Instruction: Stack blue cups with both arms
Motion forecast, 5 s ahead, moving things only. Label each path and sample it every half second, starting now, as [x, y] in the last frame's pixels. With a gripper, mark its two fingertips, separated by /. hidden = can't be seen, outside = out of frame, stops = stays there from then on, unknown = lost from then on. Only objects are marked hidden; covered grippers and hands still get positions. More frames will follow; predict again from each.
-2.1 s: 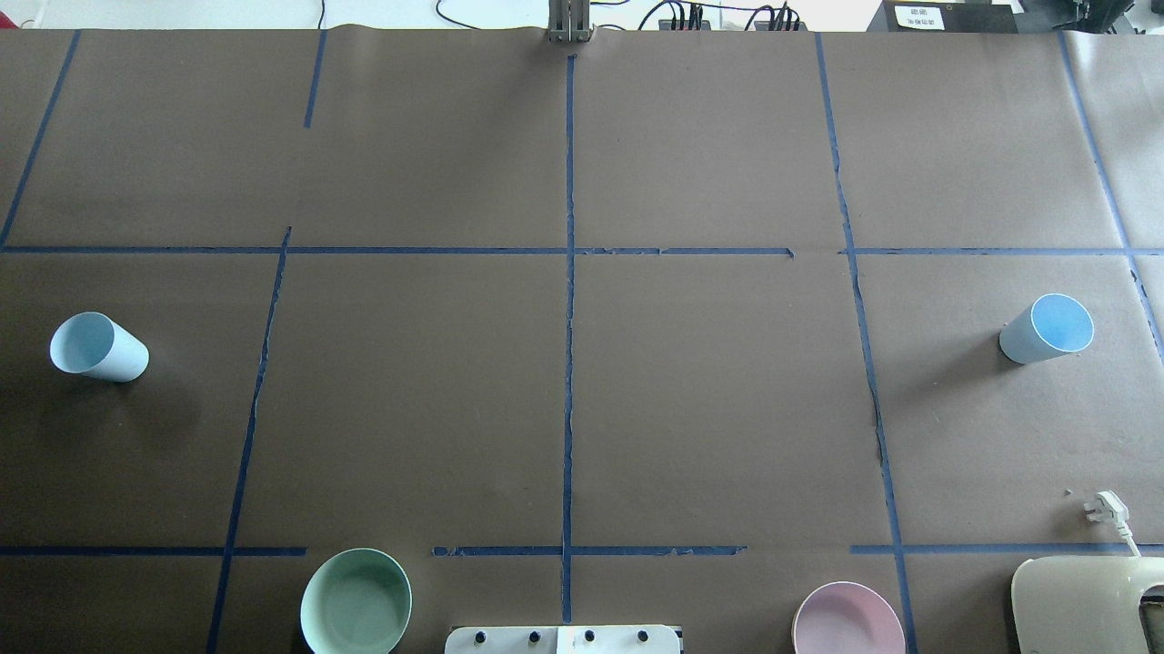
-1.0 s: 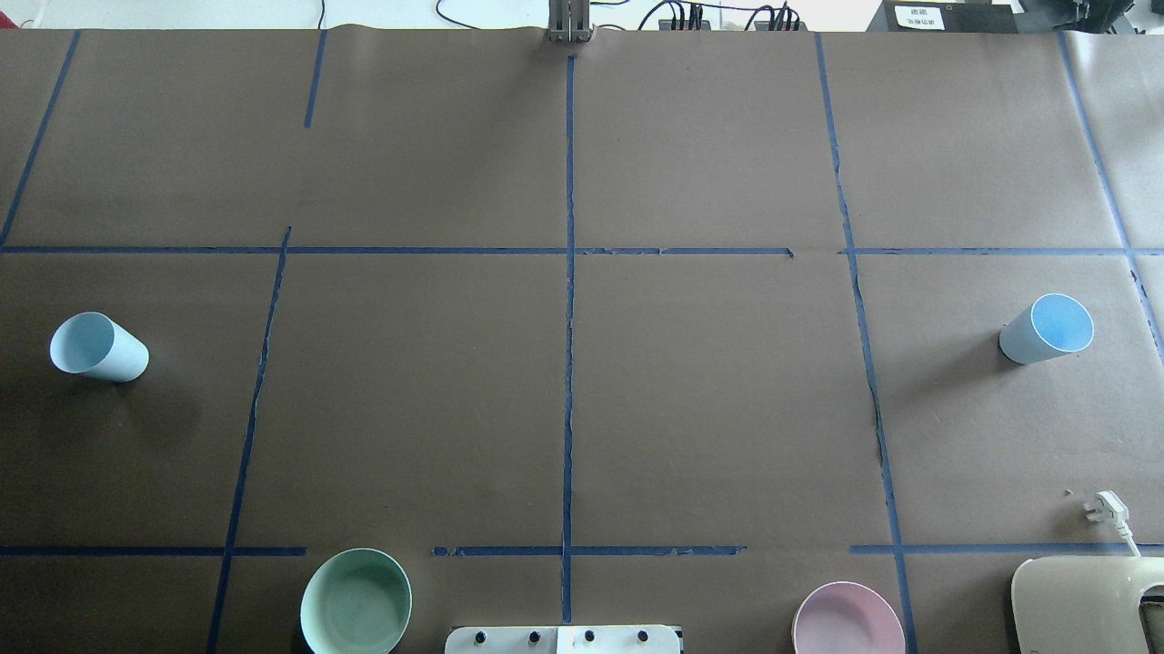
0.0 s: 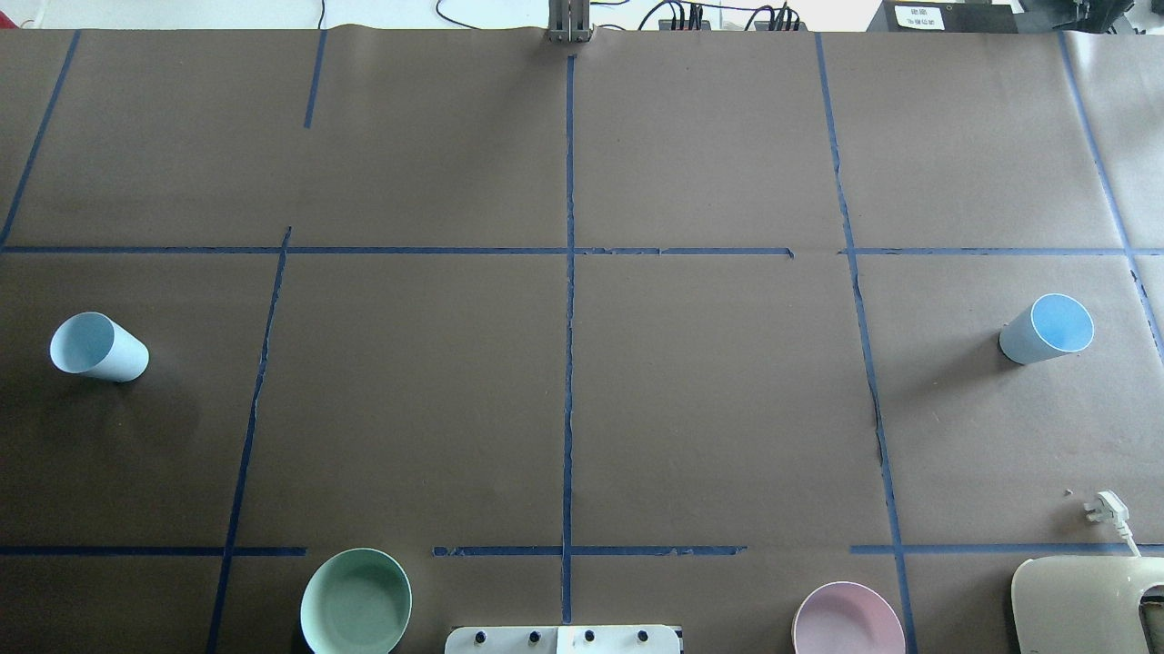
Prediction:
light blue cup: [98, 347] [98, 347] [98, 347] [98, 347] [119, 341] [248, 294] [406, 279] [465, 309] [525, 338] [557, 354] [557, 354]
robot's left gripper: outside/[6, 283] outside/[61, 328] [27, 345]/[92, 346] [80, 356]/[105, 355] [109, 354]/[112, 354] [227, 287]/[230, 287] [422, 296]/[425, 296] [536, 348]/[539, 347] [541, 363]/[552, 362] [504, 343]/[572, 340] [351, 281]/[429, 292]

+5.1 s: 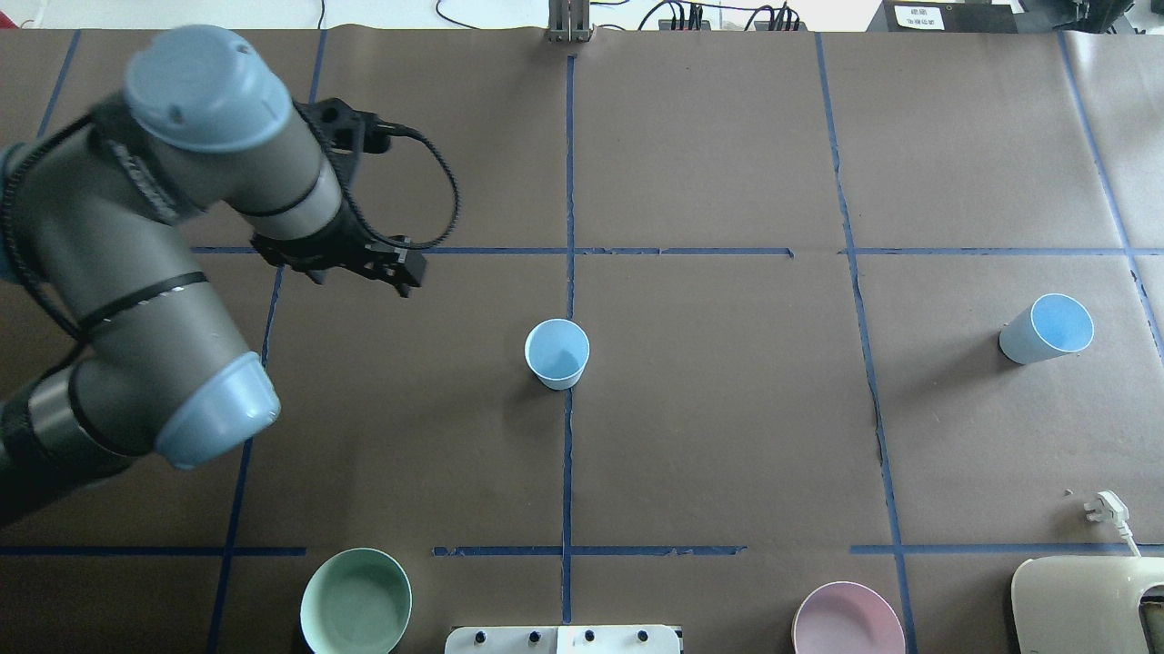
blue cup: [1048, 329] [1048, 329] [1048, 329] [1048, 329] [1048, 329] [1048, 329] [1048, 329] [1048, 329] [1050, 330] [983, 282] [915, 233]
robot's left gripper: [304, 266]/[381, 280] [13, 200]/[85, 224] outside outside outside outside outside outside outside outside outside
robot's right gripper: outside outside outside [1137, 295]/outside [1094, 317]/[1156, 309] [1075, 314]/[1136, 305] [1055, 329]/[1115, 319] [1048, 338]/[1094, 330] [1060, 331]/[1064, 330] [1011, 281]/[1014, 281] [905, 225]/[908, 225]

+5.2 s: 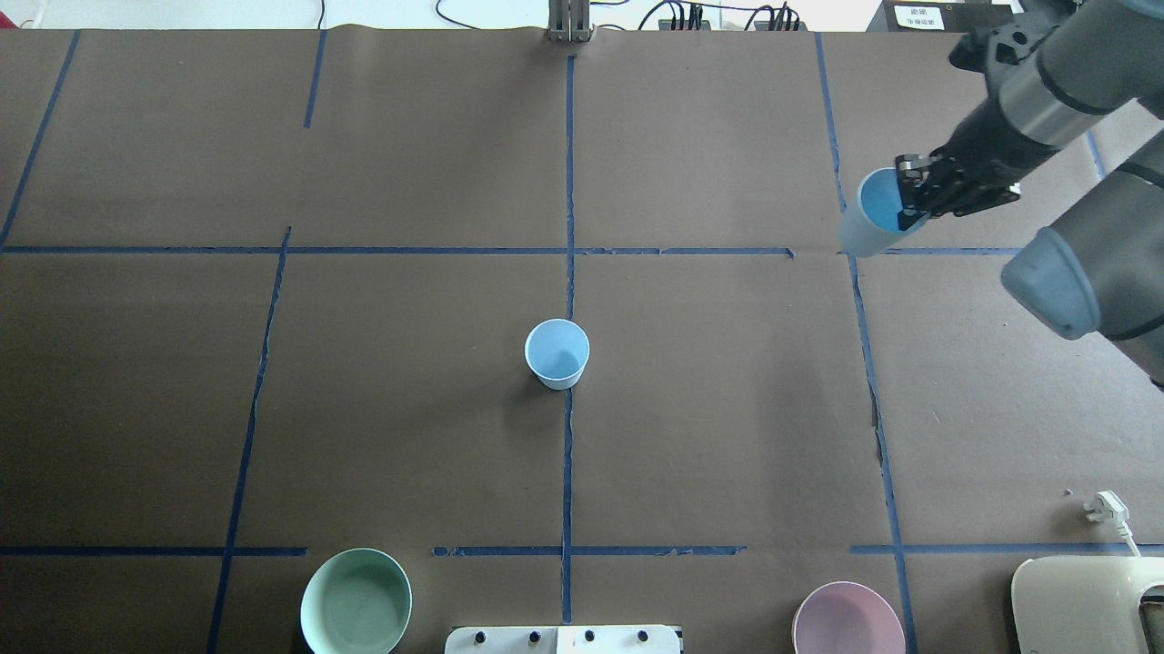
blue cup: [884, 211] [667, 270] [572, 302] [561, 317] [559, 333] [557, 349] stops
robot's right gripper: [813, 236]/[816, 236] [650, 290]/[653, 291] [595, 322]/[598, 323] [588, 333]/[591, 334] [576, 335]/[601, 344] [581, 295]/[651, 315] [765, 198]/[839, 208] [1041, 202]/[1108, 195] outside outside outside

